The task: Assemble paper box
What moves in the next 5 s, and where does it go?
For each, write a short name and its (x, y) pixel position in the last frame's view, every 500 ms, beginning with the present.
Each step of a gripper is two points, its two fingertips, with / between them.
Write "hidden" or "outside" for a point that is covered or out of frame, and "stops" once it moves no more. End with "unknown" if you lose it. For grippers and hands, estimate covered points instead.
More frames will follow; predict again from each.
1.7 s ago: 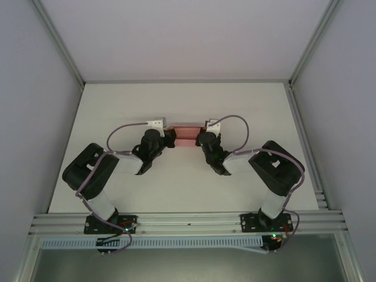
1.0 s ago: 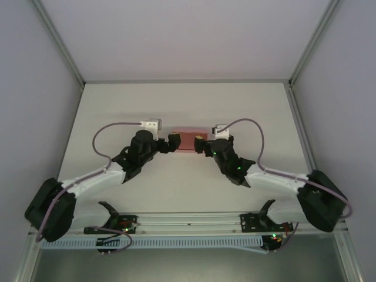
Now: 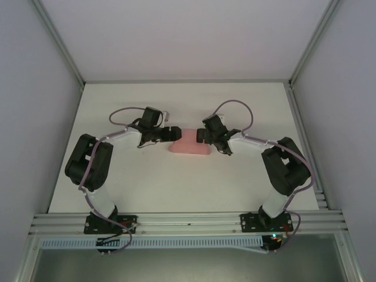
pink paper box: (190, 142) (188, 143) (187, 144) (185, 144) (187, 144) (193, 146) (199, 148) (200, 148) (196, 147) (192, 152) (190, 155)
robot's left gripper: (167, 135)/(180, 133) (176, 137)/(180, 137) (174, 139)/(174, 139) (173, 140)/(173, 140) (168, 134)/(176, 131) (179, 125)/(194, 143) (183, 136)/(194, 156) (185, 142)/(192, 157) (185, 145)/(188, 154) (180, 149)/(181, 158) (182, 150)/(182, 159)
robot's right gripper: (201, 132)/(220, 133) (202, 135)/(221, 137) (200, 132)/(217, 138) (195, 134)/(205, 141) (195, 129)/(199, 133) (204, 128)/(208, 135) (205, 137)/(209, 144) (205, 137)/(209, 145) (211, 125)/(220, 141) (224, 115)/(238, 116) (207, 147)/(219, 136)

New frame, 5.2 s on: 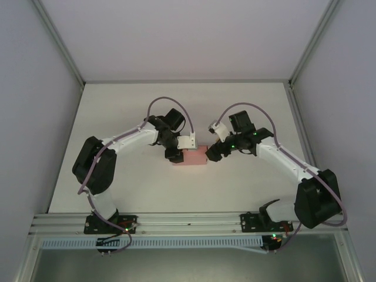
robot's left gripper: (182, 149)/(183, 159) (182, 149)/(183, 159) (183, 149)/(184, 159) (183, 148)/(184, 158) (184, 147)/(185, 157) (179, 133)/(188, 152) (165, 140)/(177, 146) (174, 147)/(175, 147) (175, 146)/(175, 146) (176, 148)/(176, 148) (177, 149)/(177, 149)
robot's right gripper: (206, 151)/(215, 140) (207, 145)/(212, 139) (207, 143)/(207, 143) (207, 144)/(208, 144) (210, 146)/(210, 146) (210, 146)/(210, 146) (210, 145)/(210, 145) (210, 145)/(210, 145) (208, 145)/(208, 145) stops

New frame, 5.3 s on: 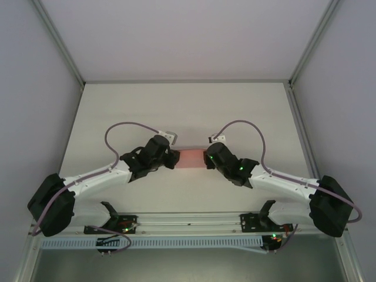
robot's left gripper: (175, 152)/(179, 153) (168, 145)/(188, 151) (162, 137)/(182, 139) (165, 147)/(181, 147) (172, 152)/(180, 152) (176, 151)/(178, 151) (171, 147)/(181, 148) (134, 119)/(155, 116) (106, 126)/(127, 119) (110, 125)/(131, 120) (110, 125)/(131, 120)
robot's right gripper: (205, 151)/(209, 150) (196, 150)/(216, 147) (205, 136)/(226, 137) (208, 145)/(228, 147) (208, 150)/(222, 152) (209, 152)/(213, 152) (209, 149)/(215, 150) (191, 143)/(208, 132) (191, 160)/(196, 142) (190, 148)/(190, 140) (190, 133)/(190, 125)

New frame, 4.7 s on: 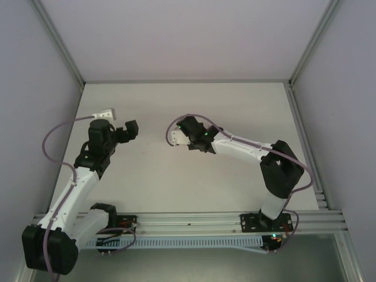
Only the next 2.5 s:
robot's left gripper: (110, 125)/(131, 120) (110, 125)/(131, 120) (110, 125)/(131, 120) (104, 129)/(126, 125) (96, 140)/(117, 134) (101, 131)/(122, 129)
robot's right gripper: (191, 135)/(191, 127) (192, 138)/(192, 129) (192, 148)/(194, 128) (222, 115)/(244, 105) (249, 136)/(270, 137) (253, 127)/(274, 130)

